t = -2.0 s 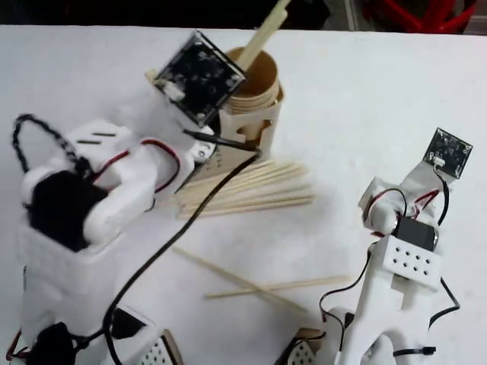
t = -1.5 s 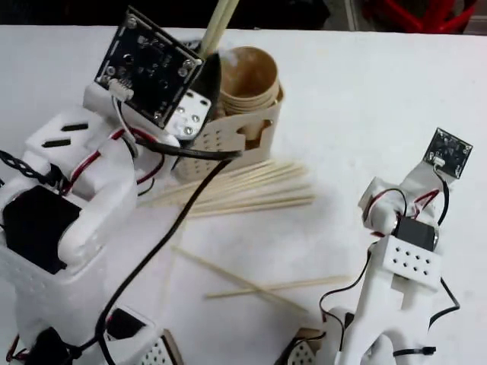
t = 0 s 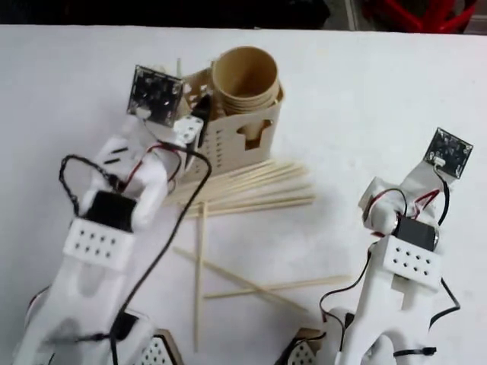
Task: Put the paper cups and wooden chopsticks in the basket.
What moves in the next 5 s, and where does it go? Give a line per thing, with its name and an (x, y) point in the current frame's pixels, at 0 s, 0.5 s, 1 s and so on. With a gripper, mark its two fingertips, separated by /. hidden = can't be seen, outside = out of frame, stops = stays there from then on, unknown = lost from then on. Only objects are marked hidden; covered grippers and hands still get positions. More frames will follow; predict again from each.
wooden chopsticks: (240, 280) (240, 280) (240, 280) (240, 280) (237, 283) (233, 280) (225, 247) (221, 193) (214, 132) (207, 71) (207, 62)
wooden chopsticks: (278, 287) (278, 287) (278, 287) (278, 287) (276, 282) (272, 274) (265, 253) stops
wooden chopsticks: (200, 276) (200, 276) (200, 276) (200, 276) (200, 276) (195, 273) (169, 254) (149, 228) (149, 225) stops
left gripper: (185, 91)/(207, 95) (192, 141)/(209, 154) (228, 217)/(234, 240) (255, 243)/(257, 268) (265, 259)/(268, 280) (272, 267)/(275, 282) (266, 233)/(268, 241) (253, 171)/(258, 177) (234, 102)/(242, 106) (215, 34)/(226, 36) (204, 18)/(218, 20)
right gripper: (393, 192)/(405, 198) (393, 192)/(405, 198) (394, 192)/(406, 198) (404, 195)/(415, 202) stops

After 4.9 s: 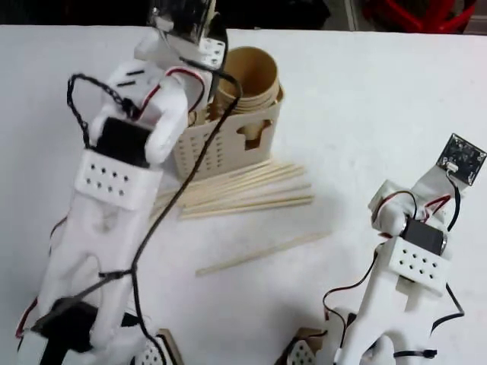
wooden chopsticks: (205, 53) (211, 99) (215, 122) (216, 124) (216, 124) (215, 124) (211, 121) stops
wooden chopsticks: (148, 222) (148, 222) (148, 222) (148, 222) (148, 222) (148, 222) (146, 222) (145, 222) (149, 228) (148, 232) (154, 168)
left gripper: (207, 14)/(218, 15) (193, 38)/(216, 41) (163, 84)/(187, 92) (147, 142)/(165, 156) (152, 189)/(167, 208) (157, 200)/(173, 219) (153, 191)/(168, 210) (151, 186)/(166, 206) (162, 208)/(170, 220) (163, 215)/(168, 223) (162, 154)/(170, 160)

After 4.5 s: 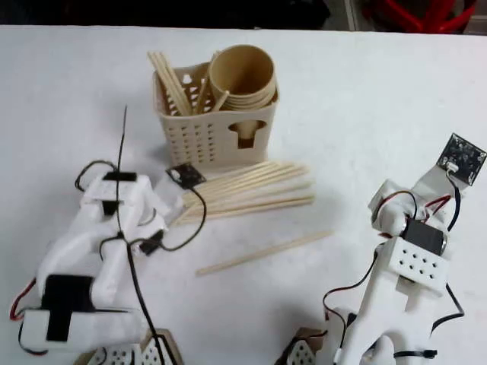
wooden chopsticks: (148, 232) (154, 168) (160, 104) (169, 52) (190, 46) (205, 103) (208, 116) stops
left gripper: (163, 215)/(168, 223) (162, 154)/(170, 160) (161, 93)/(171, 96) (164, 41)/(176, 43) (186, 26)/(198, 27) (160, 61)/(186, 65) (136, 104)/(160, 108) (112, 150)/(131, 151) (88, 195)/(102, 193) stops
right gripper: (404, 195)/(415, 202) (404, 195)/(415, 202) (404, 195)/(415, 202) (404, 195)/(415, 202) (404, 195)/(415, 202) (400, 194)/(412, 201) (367, 192)/(379, 193) (327, 189)/(338, 183) (286, 186)/(298, 173) (245, 199)/(250, 179) (223, 208)/(222, 184)

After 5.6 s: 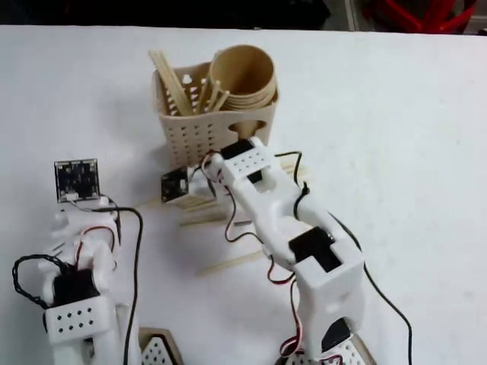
wooden chopsticks: (247, 217) (247, 217) (246, 221) (244, 224) (242, 226) (239, 229) (239, 228) stops
right gripper: (220, 205)/(218, 182) (218, 204)/(217, 185) (215, 206)/(212, 192) (215, 209)/(213, 194) (214, 217)/(213, 201) (213, 224)/(213, 207) (212, 223)/(212, 204) (210, 221)/(211, 199) (214, 213)/(217, 190) (214, 211)/(214, 188) (208, 201)/(208, 185)

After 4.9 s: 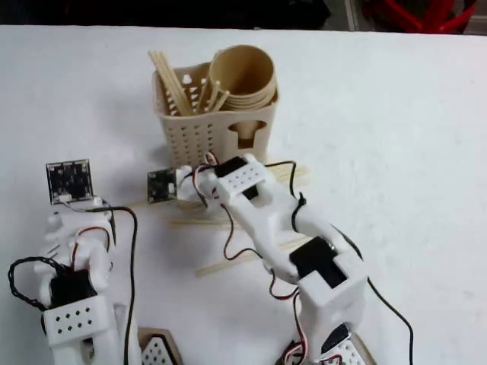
wooden chopsticks: (236, 183) (233, 187) (228, 183) (231, 170) (190, 93) (166, 40) (169, 65) (172, 120) stops
right gripper: (208, 202)/(208, 184) (208, 195)/(208, 188) (204, 190)/(204, 182) (205, 172)/(208, 164) (179, 85)/(187, 79) (144, 17)/(155, 11) (150, 33)/(164, 25) (171, 86)/(187, 73) (184, 138)/(194, 121) (196, 190)/(201, 169) (202, 218)/(203, 198)

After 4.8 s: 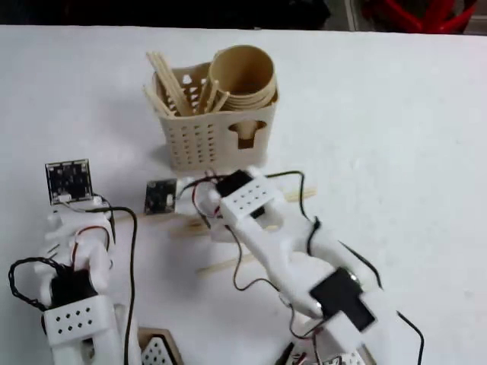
wooden chopsticks: (238, 228) (231, 213) (228, 201) (226, 189) (215, 179) (199, 171) (190, 139) (176, 109) (162, 79) (155, 65) (174, 111)
right gripper: (203, 221)/(205, 198) (201, 213)/(201, 198) (203, 204)/(203, 195) (207, 192)/(207, 184) (204, 182)/(205, 174) (197, 175)/(200, 167) (176, 130)/(183, 124) (161, 105)/(171, 97) (147, 80)/(159, 70) (148, 62)/(164, 51) (212, 75)/(232, 65)

